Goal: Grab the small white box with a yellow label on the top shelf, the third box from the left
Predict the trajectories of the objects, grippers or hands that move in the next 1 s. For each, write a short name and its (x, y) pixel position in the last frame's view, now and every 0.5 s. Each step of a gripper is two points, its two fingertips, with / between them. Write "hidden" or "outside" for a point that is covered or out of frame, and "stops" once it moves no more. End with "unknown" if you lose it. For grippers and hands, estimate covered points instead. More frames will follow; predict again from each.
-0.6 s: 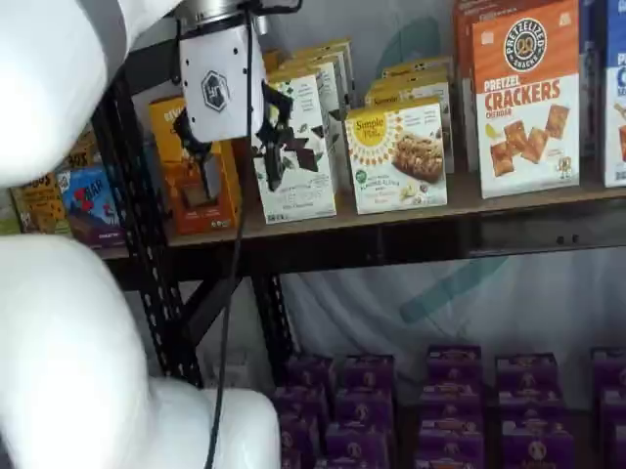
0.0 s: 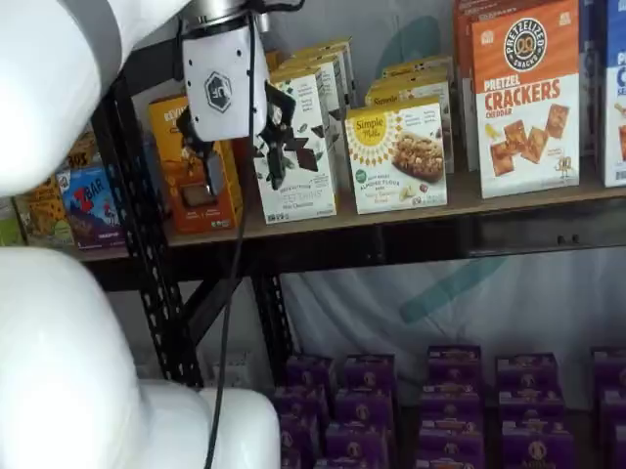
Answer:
gripper: (218, 189)/(274, 186) (249, 176)/(304, 167) (271, 166)/(325, 157)

